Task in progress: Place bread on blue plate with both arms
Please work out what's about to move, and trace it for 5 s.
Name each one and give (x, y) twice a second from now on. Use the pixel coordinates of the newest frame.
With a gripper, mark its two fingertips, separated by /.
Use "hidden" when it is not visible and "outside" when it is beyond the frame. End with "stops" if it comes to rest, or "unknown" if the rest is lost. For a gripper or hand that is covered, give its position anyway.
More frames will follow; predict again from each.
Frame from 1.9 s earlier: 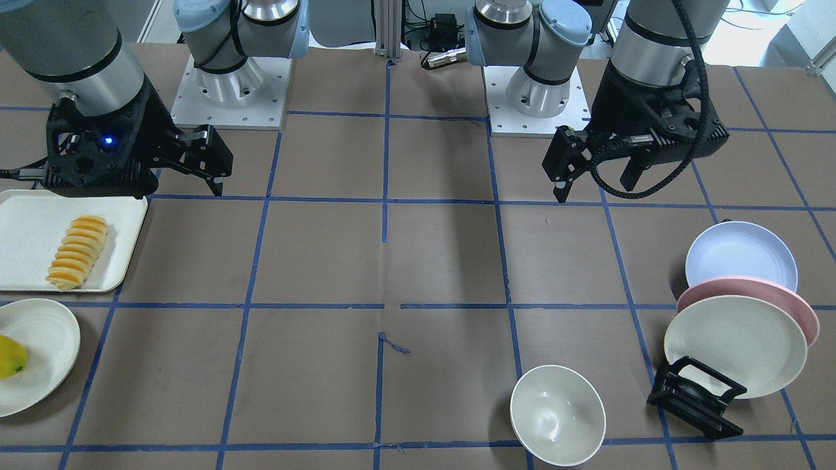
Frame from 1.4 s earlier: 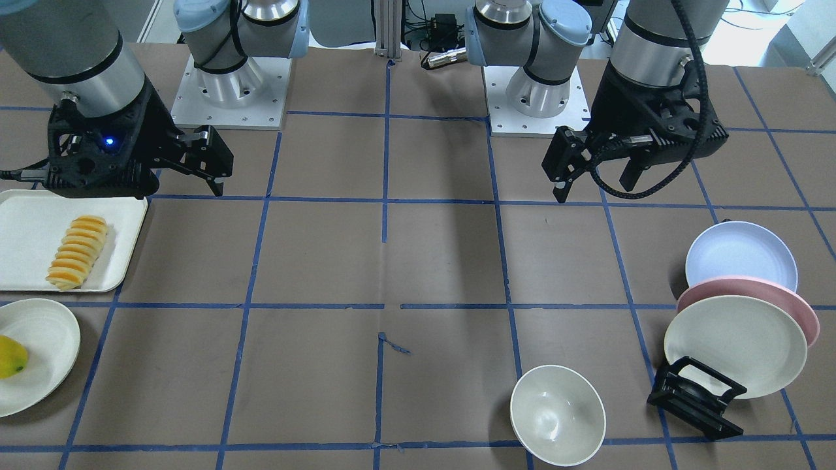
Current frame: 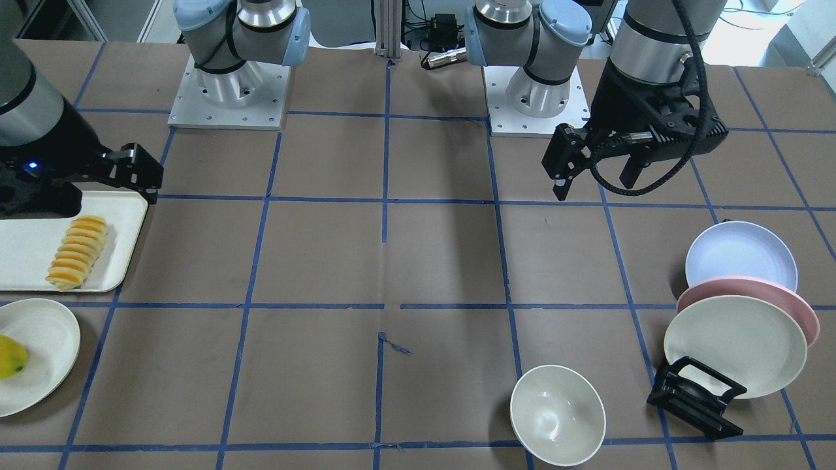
striped yellow bread: (77, 252) (77, 252) (77, 252) (77, 252) (77, 252) (77, 252) (77, 252) (66, 243) (59, 232) (63, 220) (101, 215)
blue plate: (741, 260) (741, 260) (741, 260) (741, 260) (741, 260) (741, 260) (741, 260) (741, 260) (743, 260) (755, 263) (764, 238)
robot's left gripper: (622, 186)/(561, 196) (616, 184)/(557, 194) (620, 186)/(562, 197) (735, 183)/(692, 207) (802, 160)/(787, 196) (795, 180)/(786, 215) (786, 203)/(775, 237) (780, 213)/(767, 245) (773, 224)/(765, 244) (773, 236)/(773, 236) (789, 220)/(789, 220)
robot's right gripper: (154, 199)/(84, 200) (100, 216)/(37, 216) (90, 241)/(34, 242) (94, 250)/(43, 251) (98, 251)/(49, 253) (100, 255)/(52, 258) (98, 254)/(53, 258) (72, 251)/(62, 252) (60, 238)/(52, 239) (67, 224)/(60, 226) (97, 218)/(91, 220)

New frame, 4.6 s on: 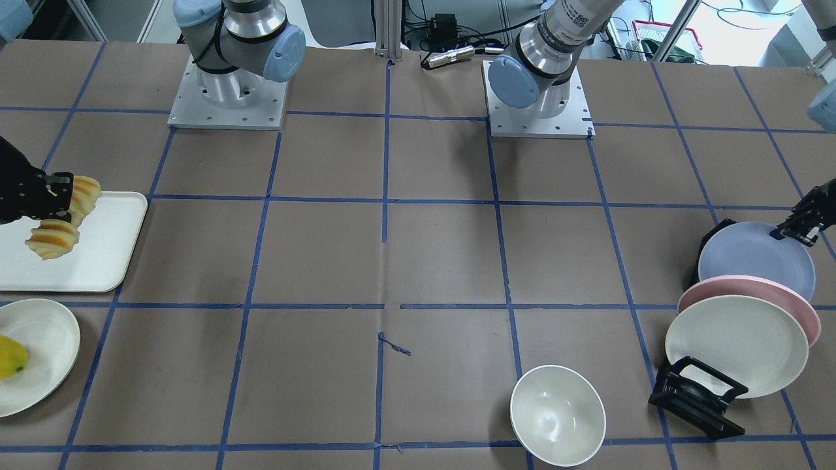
striped yellow bread: (64, 218) (108, 214) (151, 210) (172, 209) (188, 209) (209, 214) (230, 219) (259, 230) (287, 242) (339, 269) (357, 280)
blue plate: (756, 264) (766, 234) (775, 204) (698, 213) (597, 235) (499, 268) (400, 301) (384, 303) (377, 302) stops
robot's left gripper: (775, 235)/(775, 235) (791, 215)/(791, 215) (808, 163)/(808, 163) (772, 153)/(772, 153) (643, 206)/(643, 206) (507, 265)/(507, 265) (439, 279)/(439, 279) (420, 279)/(420, 279) (434, 284)/(422, 289) (469, 295)/(426, 308) (485, 273)/(436, 287)
robot's right gripper: (68, 222)/(62, 224) (107, 218)/(100, 219) (159, 212)/(152, 213) (172, 211)/(165, 212) (189, 210)/(183, 211) (207, 208)/(201, 209) (230, 215)/(224, 216) (265, 231)/(259, 232) (283, 234)/(277, 236) (340, 271)/(334, 272) (370, 278)/(365, 279)

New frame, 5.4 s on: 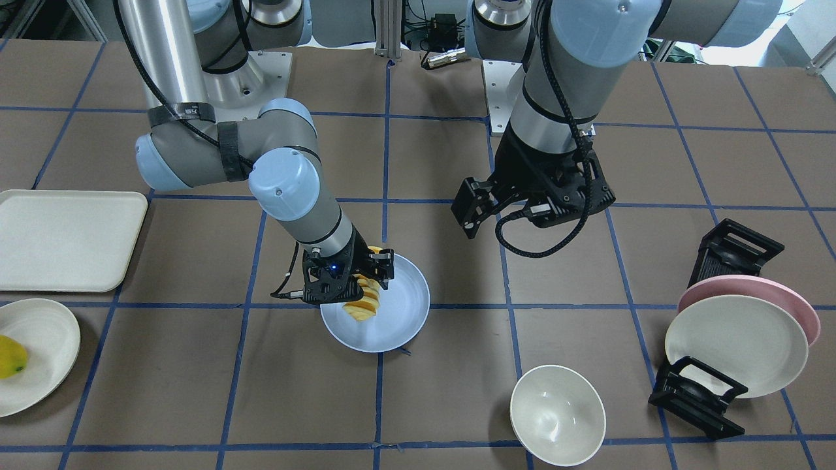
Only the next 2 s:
robot's left gripper: (524, 219)/(470, 234) (567, 178)/(507, 187) (587, 187)/(525, 194) (589, 204)/(524, 206) (590, 201)/(525, 200)
robot's right gripper: (382, 284)/(360, 286) (375, 292)/(326, 295) (324, 271)/(269, 274) (249, 195)/(186, 197) (247, 184)/(185, 187)

